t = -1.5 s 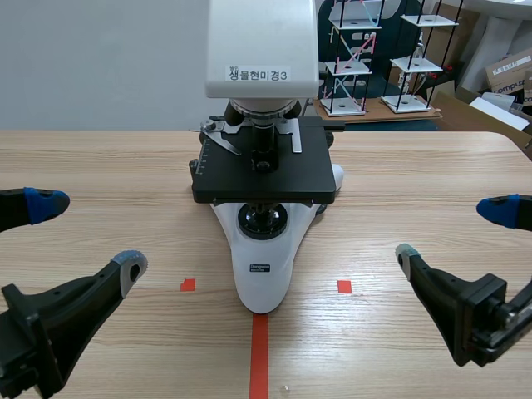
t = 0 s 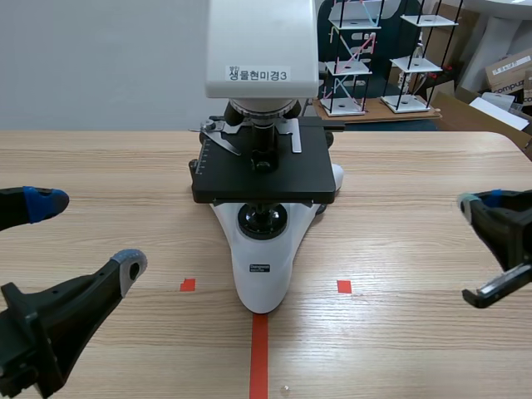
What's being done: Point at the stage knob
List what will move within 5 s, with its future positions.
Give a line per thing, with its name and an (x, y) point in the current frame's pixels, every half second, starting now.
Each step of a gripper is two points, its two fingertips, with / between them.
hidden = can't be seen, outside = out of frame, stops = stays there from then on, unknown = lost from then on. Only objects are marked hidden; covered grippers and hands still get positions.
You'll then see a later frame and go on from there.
robot's right gripper: (481, 200)/(481, 200) (523, 202)/(524, 202) outside (486, 119)/(486, 119) (415, 146)/(415, 146) (385, 148)/(385, 147) (373, 155)/(373, 155) stops

